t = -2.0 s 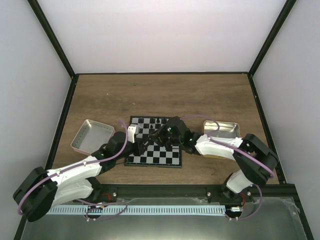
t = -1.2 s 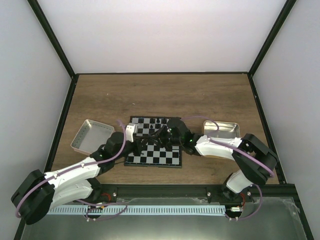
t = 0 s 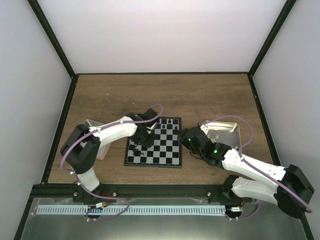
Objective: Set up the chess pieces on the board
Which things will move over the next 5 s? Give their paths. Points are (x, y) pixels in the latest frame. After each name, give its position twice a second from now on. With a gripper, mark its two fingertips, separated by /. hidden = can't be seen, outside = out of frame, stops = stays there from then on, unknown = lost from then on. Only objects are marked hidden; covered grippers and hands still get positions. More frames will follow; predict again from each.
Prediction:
robot's left gripper: (144, 143)/(150, 145) (146, 144)/(151, 145) (147, 136)/(148, 137) (144, 117)/(145, 117) (146, 120)/(146, 120) (145, 118)/(148, 119) (144, 110)/(148, 111) (119, 109)/(128, 108) (110, 108)/(120, 107) (108, 108)/(118, 107) (107, 109)/(117, 107)
robot's right gripper: (178, 132)/(186, 138) (179, 132)/(187, 138) (179, 132)/(188, 138) (181, 133)/(189, 139) (182, 133)/(190, 139) (183, 133)/(191, 139) (175, 135)/(185, 139) (140, 145)/(148, 143) (134, 155)/(141, 151) (138, 154)/(143, 150) (140, 152)/(143, 149)

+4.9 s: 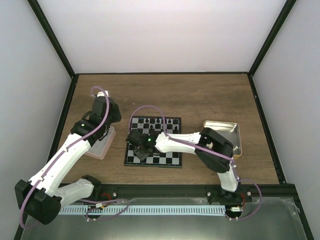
robot's left gripper: (107, 109)/(117, 107) (110, 116)/(120, 114) (127, 131)/(135, 129) (145, 133)/(150, 133) (145, 128)/(148, 128) (146, 128)/(147, 128) (146, 128)/(148, 129) (146, 129)/(148, 129) (147, 128)/(147, 128) (143, 144)/(143, 144) (142, 145)/(145, 146)
robot's right gripper: (140, 153)/(143, 150) (140, 148)/(142, 147) (149, 130)/(151, 131) (146, 124)/(147, 126) (146, 125)/(147, 127) (146, 125)/(146, 127) (146, 126)/(147, 128) (146, 125)/(146, 128) (146, 124)/(148, 133) (169, 124)/(176, 131) (182, 128)/(190, 134)

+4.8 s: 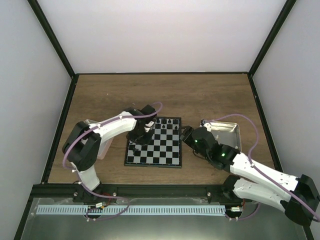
black pawn: (134, 149) (134, 149) (134, 149) (134, 149) (134, 149) (134, 149) hidden hidden hidden hidden (138, 161)
robot's left gripper: (143, 144)/(144, 144) (141, 144)/(146, 146) (142, 143)/(143, 143) (133, 124)/(134, 124) (132, 126)/(135, 126) (128, 119)/(134, 119) (107, 113)/(117, 110) (95, 117)/(105, 113) (101, 119)/(110, 115) (117, 129)/(125, 126) (125, 134)/(132, 130)
robot's right gripper: (180, 128)/(188, 134) (182, 129)/(191, 135) (181, 129)/(190, 135) (182, 130)/(191, 136) (183, 131)/(192, 137) (170, 135)/(180, 137) (131, 147)/(140, 144) (129, 150)/(136, 146) (138, 146)/(142, 144) (143, 144)/(145, 144) (143, 144)/(145, 143)

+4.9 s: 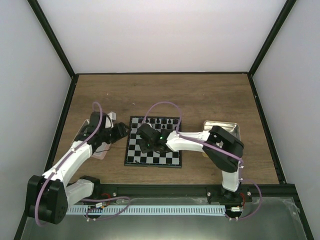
black chess piece: hidden hidden (142, 137) (139, 134) (137, 131) (137, 130) (136, 131) (135, 132) hidden hidden (155, 149)
robot's left gripper: (124, 133)/(131, 129) (135, 138)/(140, 134) (138, 136)/(138, 135) (138, 129)/(138, 128) (137, 128)/(137, 126) (136, 129)/(136, 127) (136, 128)/(136, 126) (137, 129)/(136, 127) (133, 138)/(135, 129) (123, 136)/(131, 131) (134, 141)/(142, 139)
robot's right gripper: (143, 144)/(145, 144) (137, 140)/(138, 139) (136, 141)/(141, 139) (134, 133)/(140, 134) (135, 130)/(138, 130) (133, 130)/(136, 129) (133, 130)/(135, 129) (134, 131)/(135, 131) (136, 136)/(137, 136) (152, 148)/(154, 147) (158, 140)/(165, 139)

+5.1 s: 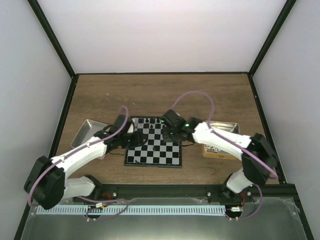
black chess piece: (155, 149) hidden hidden hidden hidden (141, 120) stops
robot's left gripper: (139, 142)/(147, 140) (155, 146)/(162, 147) (154, 147)/(158, 148) (153, 138)/(154, 138) (134, 114)/(135, 114) (135, 118)/(136, 118) (132, 118)/(137, 119) (125, 103)/(133, 103) (111, 101)/(123, 100) (113, 104)/(124, 103) (115, 103)/(126, 102)
robot's right gripper: (164, 136)/(171, 136) (177, 136)/(184, 138) (179, 137)/(186, 138) (180, 137)/(187, 138) (181, 138)/(188, 139) (181, 138)/(188, 140) (179, 139)/(187, 140) (166, 139)/(176, 139) (139, 160)/(148, 155) (133, 167)/(139, 161) (135, 164)/(138, 161)

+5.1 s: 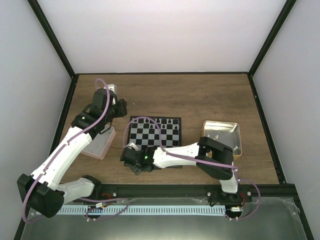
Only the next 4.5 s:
black pawn: hidden hidden (145, 138) hidden hidden hidden hidden hidden hidden (141, 125)
robot's left gripper: (115, 103)/(126, 102) (122, 117)/(132, 116) (140, 136)/(146, 133) (145, 137)/(146, 136) (140, 134)/(141, 134) (140, 129)/(141, 129) (140, 124)/(140, 124) (140, 123)/(141, 123) (138, 124)/(143, 124) (119, 112)/(137, 111)
robot's right gripper: (135, 163)/(138, 161) (141, 156)/(144, 154) (145, 141)/(147, 139) (143, 139)/(145, 137) (144, 142)/(153, 134) (161, 133)/(173, 130) (165, 134)/(178, 132) (165, 135)/(177, 133) (165, 135)/(177, 133) (176, 131)/(191, 130)

